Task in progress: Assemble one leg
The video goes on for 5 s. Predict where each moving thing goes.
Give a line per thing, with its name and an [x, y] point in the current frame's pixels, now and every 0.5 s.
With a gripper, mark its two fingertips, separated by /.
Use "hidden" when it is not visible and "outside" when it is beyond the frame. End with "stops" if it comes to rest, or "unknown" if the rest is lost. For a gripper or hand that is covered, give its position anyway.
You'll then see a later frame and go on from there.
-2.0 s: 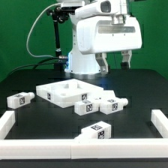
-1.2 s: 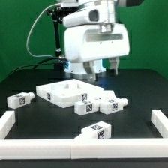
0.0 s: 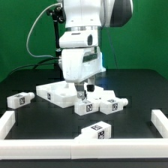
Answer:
white table leg with tags: [88, 107] [88, 107] [89, 106] [86, 105] [78, 104] [69, 102] [51, 103] [41, 108] [41, 111] stops
white table leg with tags: [113, 106] [113, 106] [113, 106] [114, 106] [118, 108] [121, 109] [123, 110] stops
gripper: [82, 98]/[89, 92] [85, 100]/[92, 94] [77, 104]/[85, 97] [80, 112]/[88, 104] [81, 110]/[86, 106] [74, 109]/[78, 105] [32, 108]/[35, 103] [22, 116]/[25, 110] [31, 110]/[39, 100] [68, 98]/[84, 90] [76, 104]/[95, 98]

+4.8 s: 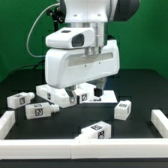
white table leg with tags: [123, 110] [123, 110] [123, 110] [123, 110] [126, 109] [137, 98] [141, 95] [139, 97] [137, 100] stops
gripper: [76, 104]/[95, 97] [83, 102]/[106, 97] [104, 105]/[130, 102] [111, 112]/[137, 110] [117, 115]/[139, 114] [135, 105]/[146, 105] [135, 101]/[145, 101] [135, 104]/[145, 104] [109, 96]/[134, 94] [108, 96]/[134, 94] [93, 103]/[120, 104]

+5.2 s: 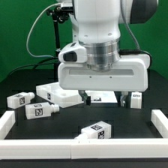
white table leg with tags: [94, 133] [94, 133] [94, 133] [94, 133] [92, 133] [75, 131] [49, 128] [41, 126] [43, 127] stops
gripper: [91, 105]/[118, 106] [88, 111]/[115, 112] [81, 120]/[110, 121] [78, 127]/[108, 129] [80, 132]/[103, 134] [72, 126]/[84, 128] [36, 125]/[47, 126] [37, 124]/[48, 126] [32, 93]/[56, 94] [40, 87]/[64, 87] [42, 82]/[66, 81]

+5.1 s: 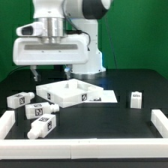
white square tabletop: [69, 93] [69, 93] [69, 93] [69, 93] [69, 93] [69, 93] [69, 93] [69, 93] [71, 93] [75, 94] [86, 86]
gripper: [38, 81]/[62, 80] [38, 85]/[61, 84] [40, 90]/[62, 90] [40, 87]/[61, 86] [38, 88]/[59, 86] [38, 88]/[59, 86] [37, 89]/[57, 86] [37, 98]/[57, 95] [40, 99]/[56, 96] [47, 98]/[49, 97] [58, 88]/[60, 88]

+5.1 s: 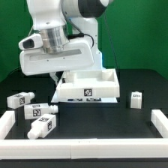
white square tabletop: [88, 84] [101, 97] [106, 108] [112, 115] [125, 125] [127, 127] stops
gripper: [60, 86]/[62, 85] [71, 99]/[73, 98] [74, 103]/[76, 103] [74, 113]/[76, 113] [88, 129]/[91, 129] [89, 130]/[91, 130] [89, 119]/[115, 119] [103, 96]/[131, 97] [121, 93]/[147, 96] [125, 87]/[150, 90] [131, 89]/[156, 89]

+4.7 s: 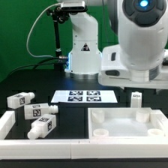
white table leg with tags: [136, 100] [136, 100] [136, 100] hidden hidden [130, 84] [136, 83] [136, 85] [146, 88] [157, 95] [156, 98]
gripper: [129, 92]/[154, 92] [129, 90]/[155, 90] [125, 100]/[149, 100] [126, 101]/[148, 103] [127, 101]/[146, 103] [127, 88]/[137, 88] [133, 79]/[145, 79] [129, 83]/[142, 82] [138, 81]/[152, 80] [150, 84]/[165, 83] [147, 88]/[162, 86]

